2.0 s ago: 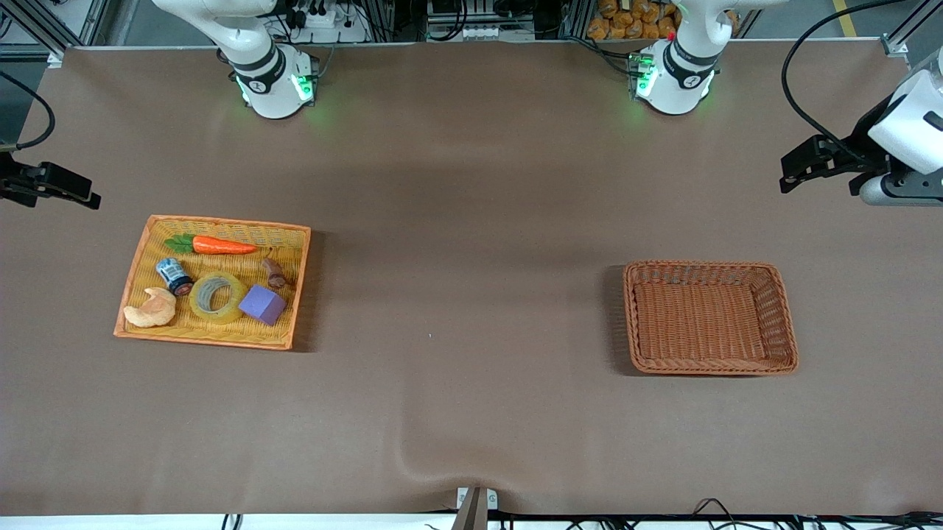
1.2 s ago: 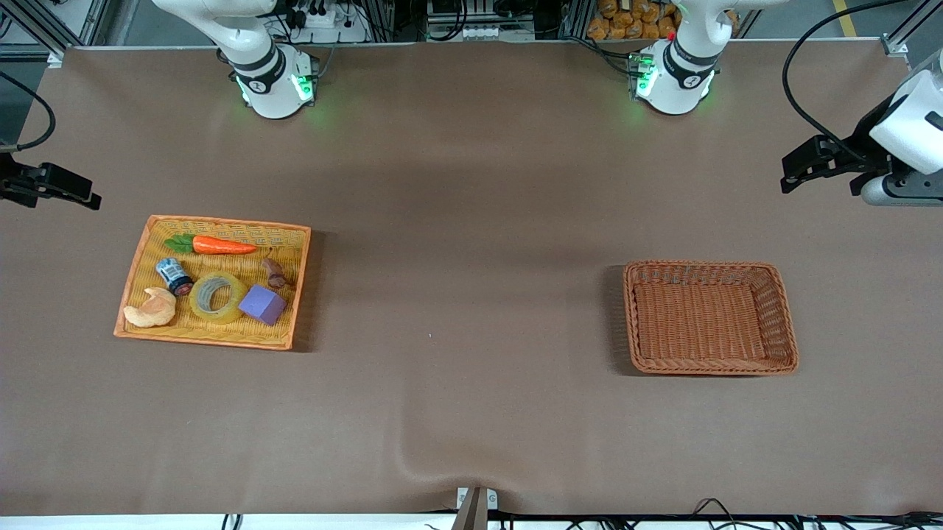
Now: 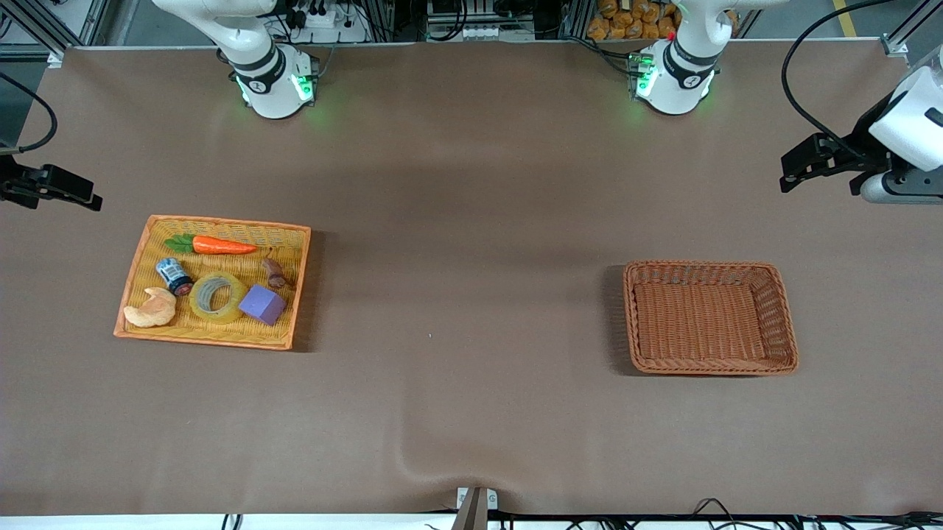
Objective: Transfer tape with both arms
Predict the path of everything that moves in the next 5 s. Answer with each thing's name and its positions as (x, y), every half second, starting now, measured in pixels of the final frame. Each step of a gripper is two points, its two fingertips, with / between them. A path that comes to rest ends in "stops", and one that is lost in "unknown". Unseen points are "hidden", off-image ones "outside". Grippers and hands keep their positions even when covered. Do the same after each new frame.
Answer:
yellow tape roll: (218, 297) (218, 297) (218, 297) (218, 297) (218, 297) (218, 297) (218, 297) (218, 297) (212, 300) (181, 293) (220, 295)
robot's left gripper: (784, 188)/(848, 189) (785, 187)/(849, 189) (785, 187)/(849, 189) (785, 187)/(849, 189) (785, 187)/(849, 189) (785, 187)/(849, 189) (785, 188)/(848, 189) (784, 188)/(848, 190) (784, 188)/(848, 190) (780, 209)/(840, 210) (766, 245)/(822, 240)
robot's right gripper: (40, 203)/(99, 205) (41, 207)/(100, 209) (122, 244)/(174, 239) (170, 273)/(215, 261) (193, 280)/(233, 264) (200, 284)/(234, 264) (206, 292)/(238, 269) (214, 291)/(239, 273) (218, 287)/(226, 281) (189, 274)/(197, 268) (207, 278)/(216, 270)

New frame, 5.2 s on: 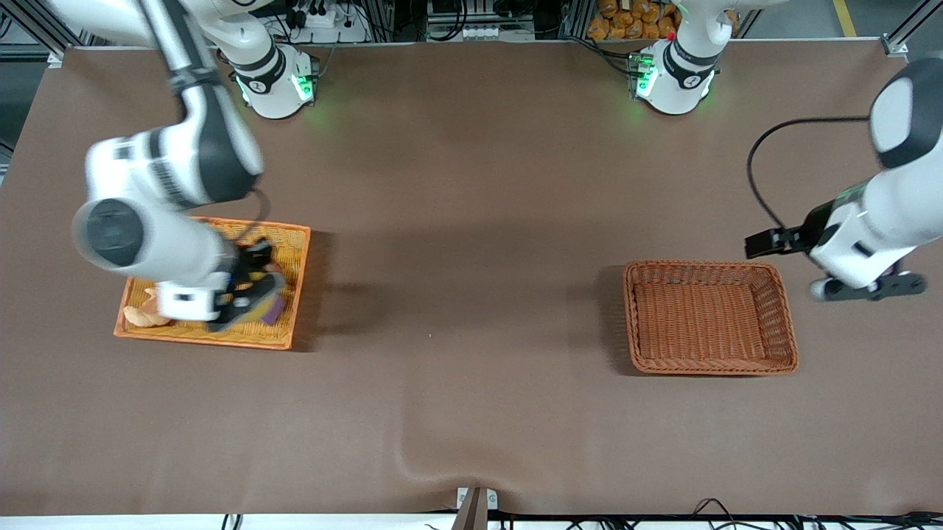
yellow tape roll: (249, 297) (379, 280) (455, 278) (464, 277) (460, 278) stops
robot's left gripper: (750, 253)/(803, 248) (702, 272)/(749, 270) (688, 283)/(731, 277) (669, 287)/(711, 278) (662, 287)/(703, 277) (642, 284)/(683, 273) (567, 253)/(609, 240) (503, 244)/(543, 232) (472, 270)/(509, 257) (461, 272)/(496, 260) (463, 278)/(489, 269)
robot's right gripper: (254, 277)/(263, 269) (406, 263)/(416, 259) (482, 266)/(491, 264) (474, 274)/(483, 272) (471, 274)/(482, 271) (418, 283)/(461, 275) (275, 265)/(328, 259) (133, 236)/(189, 232) (27, 228)/(84, 231) (43, 225)/(100, 227) (42, 225)/(99, 227)

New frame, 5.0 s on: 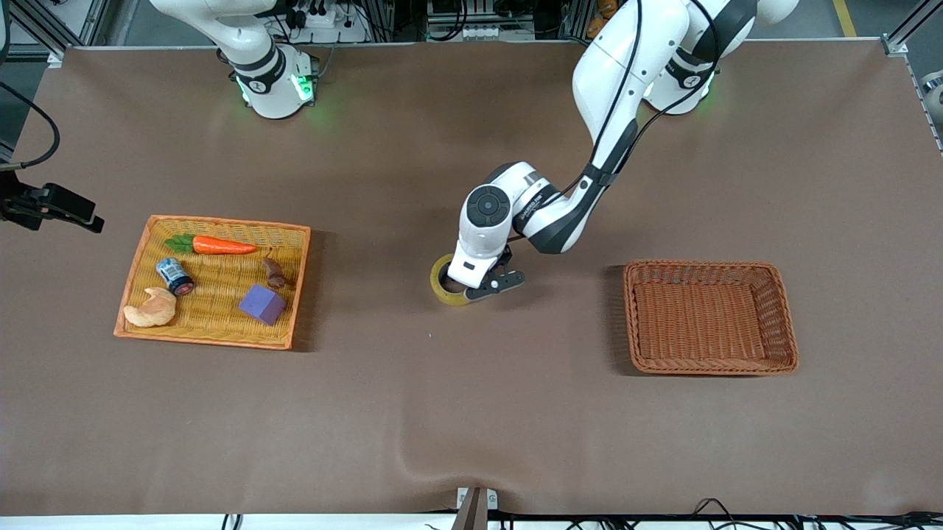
yellow tape roll: (455, 278) (461, 281) (495, 284) (586, 302) (664, 317) (700, 320) stops
robot's left gripper: (464, 278)/(489, 269) (475, 278)/(483, 276) (509, 275)/(519, 271) (623, 310)/(632, 304) (683, 305)/(691, 300) (715, 314)/(723, 309) (712, 310)/(720, 305) (713, 312)/(721, 307) (718, 320)/(741, 303) (722, 309)/(763, 292) (717, 246)/(770, 240)

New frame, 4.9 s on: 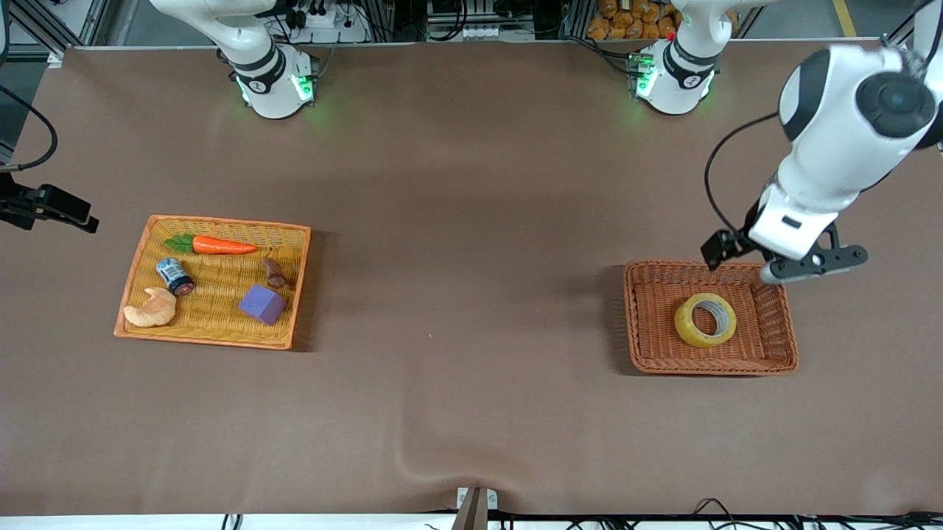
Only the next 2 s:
robot's left gripper: (712, 266)/(763, 257) (747, 219)/(805, 216) (776, 186)/(839, 188) (775, 182)/(838, 184) (782, 179)/(842, 179)

